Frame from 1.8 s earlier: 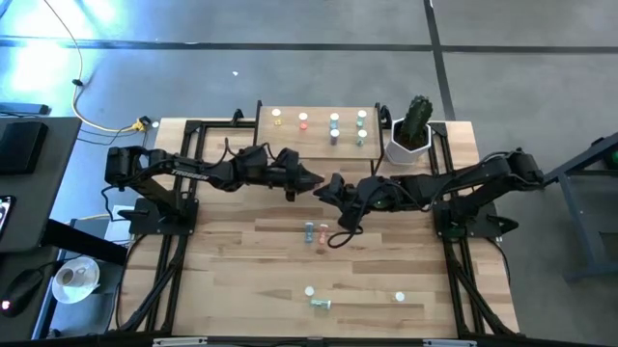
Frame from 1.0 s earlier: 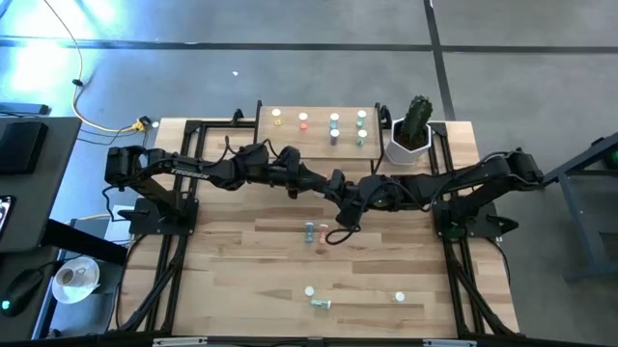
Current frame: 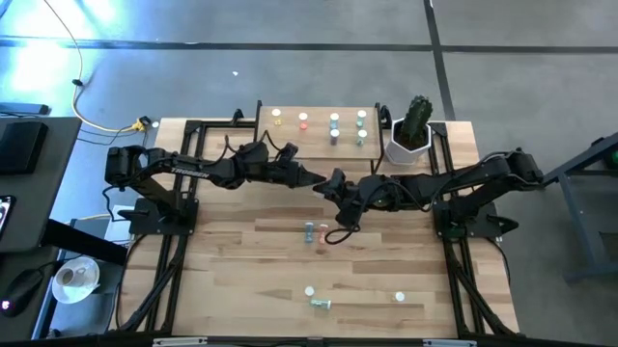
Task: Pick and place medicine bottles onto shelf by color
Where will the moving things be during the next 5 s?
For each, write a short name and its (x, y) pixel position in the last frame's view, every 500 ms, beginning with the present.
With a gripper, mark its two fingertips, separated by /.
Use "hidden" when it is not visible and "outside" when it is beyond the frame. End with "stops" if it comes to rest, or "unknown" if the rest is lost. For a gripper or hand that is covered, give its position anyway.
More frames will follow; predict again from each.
red medicine bottle with white cap: hidden hidden (321, 201) (317, 184) (316, 173) (316, 171) (316, 171) (316, 171) (316, 169) (308, 161) (294, 156)
robot's left gripper: (326, 179)/(326, 179) (323, 169)/(322, 174) (321, 162)/(320, 170) (323, 172)/(319, 186) (324, 168)/(320, 185) (324, 166)/(321, 183) (324, 169)/(322, 179) (323, 171)/(322, 178) (323, 170)/(322, 177) (315, 160)/(314, 167) (297, 150)/(297, 156)
robot's right gripper: (316, 192)/(314, 189) (315, 194)/(314, 188) (312, 205)/(312, 197) (308, 183)/(311, 175) (308, 169)/(311, 162) (309, 171)/(311, 164) (309, 171)/(311, 164) (309, 171)/(311, 164) (308, 174)/(313, 162) (312, 175)/(317, 163) (312, 155)/(318, 142)

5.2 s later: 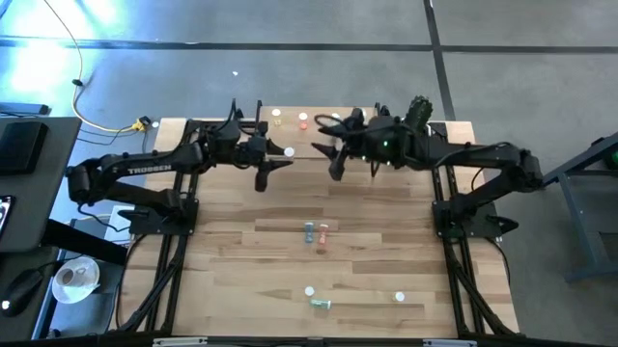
red medicine bottle with white cap: (289, 157) (286, 161) (288, 164) (289, 163) (289, 157) (289, 157) (289, 156) (295, 148) (309, 129) (303, 136) (305, 142)
robot's left gripper: (293, 155)/(293, 162) (290, 159)/(290, 165) (291, 163)/(292, 169) (293, 160)/(294, 167) (295, 156)/(295, 162) (295, 155)/(296, 161) (295, 155)/(296, 162) (293, 152)/(295, 164) (278, 140)/(280, 154) (269, 141)/(272, 155) (269, 142)/(272, 155)
robot's right gripper: (312, 144)/(318, 131) (302, 137)/(306, 124) (289, 156)/(291, 144) (288, 161)/(289, 148) (287, 161)/(288, 149) (286, 159)/(287, 149) (286, 158)/(287, 150) (292, 148)/(293, 140) (305, 127)/(307, 119) (299, 137)/(301, 130) (299, 145)/(302, 138)

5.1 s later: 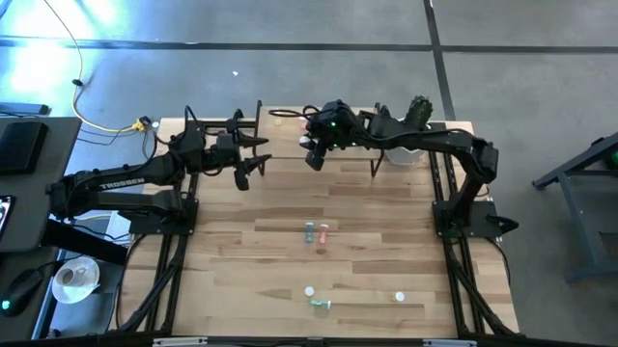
red medicine bottle with white cap: (306, 144) (320, 161) (319, 158) (307, 144) (302, 137) stops
robot's left gripper: (269, 141)/(272, 154) (268, 139)/(272, 152) (267, 135)/(271, 148) (267, 135)/(271, 148) (267, 135)/(271, 148) (267, 135)/(271, 148) (267, 135)/(271, 148) (267, 135)/(271, 148) (267, 136)/(271, 149) (267, 141)/(271, 154) (268, 157)/(270, 169)
robot's right gripper: (300, 145)/(304, 139) (314, 160)/(316, 153) (322, 160)/(323, 153) (301, 134)/(305, 127) (296, 136)/(300, 130) (299, 138)/(303, 132) (300, 137)/(304, 131) (300, 139)/(304, 132) (299, 133)/(305, 124) (299, 141)/(304, 132) (310, 181)/(315, 171)

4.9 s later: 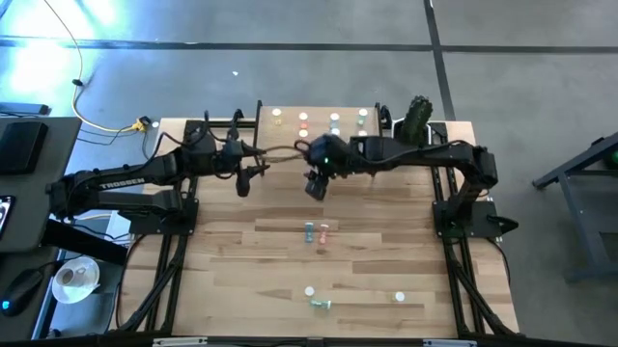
robot's left gripper: (267, 153)/(270, 165) (269, 172)/(271, 184) (269, 188)/(269, 201) (271, 194)/(270, 208) (272, 189)/(272, 202) (272, 186)/(272, 198) stops
robot's right gripper: (305, 174)/(310, 164) (326, 204)/(332, 194) (350, 235)/(357, 225) (373, 266)/(380, 255) (401, 282)/(407, 271) (419, 288)/(426, 278) (412, 305)/(416, 294) (404, 301)/(407, 290) (397, 302)/(400, 291) (392, 302)/(395, 291) (392, 300)/(394, 291)

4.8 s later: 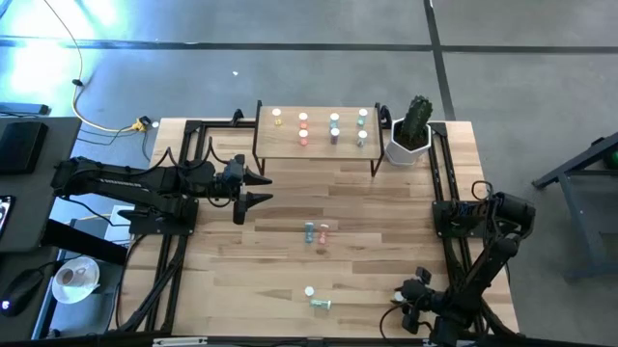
yellow medicine bottle with white cap: (398, 296) (398, 295) (383, 289) (360, 272) (330, 235) (312, 203) (306, 198) (293, 213) (284, 217) stops
robot's left gripper: (272, 183)/(273, 195) (272, 183)/(273, 195) (272, 185)/(273, 197) (268, 198)/(267, 211) (268, 198)/(266, 211) (270, 179)/(270, 192) (276, 186)/(275, 198) (273, 197)/(272, 207) (275, 200)/(272, 211) (283, 204)/(280, 215) (284, 205)/(282, 216)
robot's right gripper: (391, 300)/(394, 290) (392, 299)/(394, 292) (384, 298)/(386, 294) (352, 278)/(354, 274) (317, 248)/(318, 244) (301, 208)/(302, 204) (303, 205)/(305, 201) (288, 225)/(288, 221) (280, 226)/(281, 222) stops

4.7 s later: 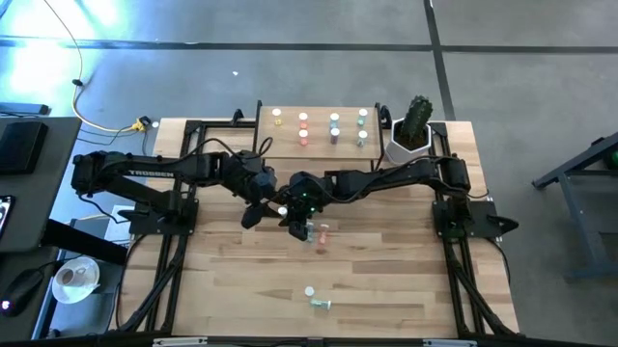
yellow medicine bottle with white cap: (283, 215) (283, 214) (282, 213) (282, 210) (283, 205) (283, 198) (283, 178) (278, 157) (273, 135) stops
robot's left gripper: (283, 205)/(281, 216) (285, 205)/(282, 216) (284, 207)/(282, 215) (284, 208)/(282, 214) (285, 201)/(284, 208) (286, 194)/(286, 200) (285, 171)/(285, 178) (278, 132)/(281, 139) (272, 124)/(276, 130) stops
robot's right gripper: (280, 224)/(280, 220) (278, 223)/(278, 219) (278, 223)/(278, 219) (278, 223)/(279, 217) (284, 219)/(285, 209) (286, 214)/(288, 204) (288, 221)/(289, 210) (293, 203)/(294, 191) stops

